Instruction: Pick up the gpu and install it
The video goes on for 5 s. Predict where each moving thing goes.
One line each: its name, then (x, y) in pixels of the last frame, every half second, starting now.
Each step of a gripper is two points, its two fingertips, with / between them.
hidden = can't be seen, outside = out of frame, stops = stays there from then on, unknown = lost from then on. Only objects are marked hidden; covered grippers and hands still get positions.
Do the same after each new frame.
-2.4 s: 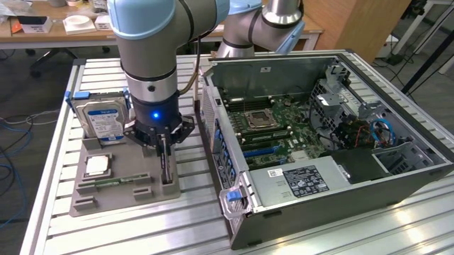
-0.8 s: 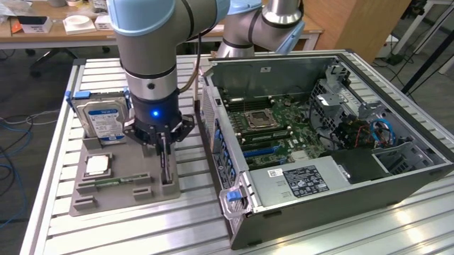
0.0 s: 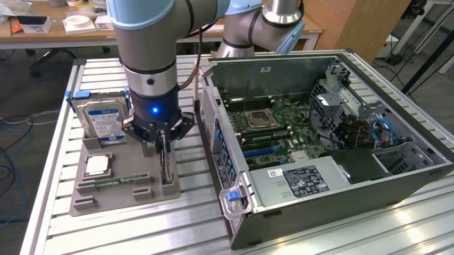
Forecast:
graphics card: (165, 157) (165, 156) (164, 155) (164, 153) (164, 152) (164, 151) (163, 150) stops
gripper: (167, 150)/(159, 151) (167, 148)/(159, 149) (167, 147)/(159, 148) (166, 145)/(158, 146) (166, 144)/(158, 145) (166, 143)/(158, 144) (166, 142)/(158, 143) (166, 141)/(158, 142) stops

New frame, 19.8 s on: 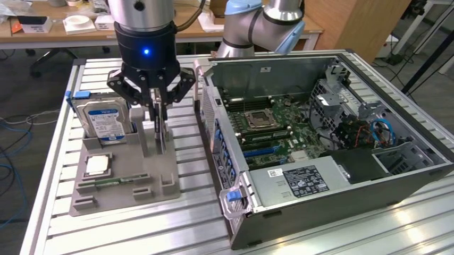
graphics card: (160, 125) (160, 125) (160, 124) (160, 123) (160, 122) (160, 121) (160, 120) (160, 119) stops
gripper: (163, 118)/(154, 118) (163, 117)/(154, 118) (163, 116)/(154, 117) (163, 116)/(154, 116) (163, 114)/(153, 115) (163, 113)/(153, 114) (163, 112)/(153, 113) (162, 111)/(153, 112) stops

